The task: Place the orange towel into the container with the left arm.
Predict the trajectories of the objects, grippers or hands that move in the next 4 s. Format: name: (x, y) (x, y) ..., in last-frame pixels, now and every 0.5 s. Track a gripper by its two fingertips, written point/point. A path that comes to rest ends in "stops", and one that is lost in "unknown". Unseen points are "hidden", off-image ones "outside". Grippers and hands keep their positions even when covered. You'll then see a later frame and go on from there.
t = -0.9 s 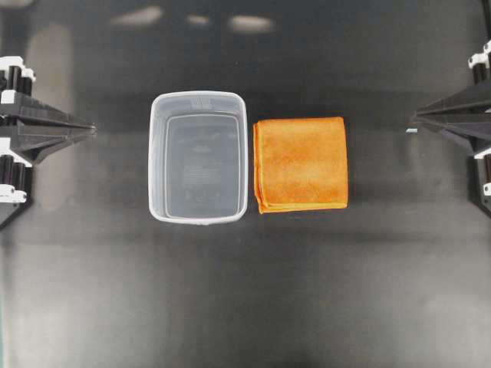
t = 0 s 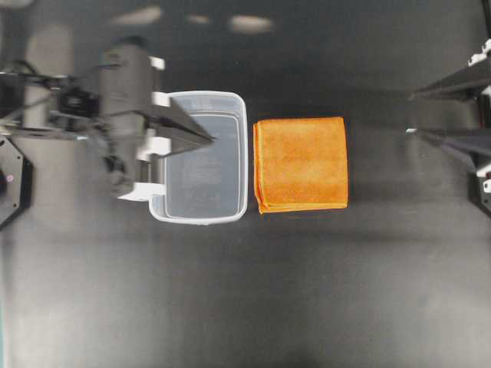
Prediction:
orange towel: (301, 164) (301, 164) (301, 164) (301, 164) (264, 157) (227, 150) (197, 145) (197, 148) (198, 150)
left gripper: (213, 139)/(213, 143) (267, 86)/(276, 169) (310, 119)/(316, 179) (311, 129)/(315, 185) (262, 119)/(265, 177) (213, 108)/(214, 169) (173, 100)/(174, 163) (174, 103)/(175, 168) (175, 105)/(176, 172)
right gripper: (409, 97)/(414, 132) (413, 95)/(420, 143) (438, 89)/(446, 137) stops

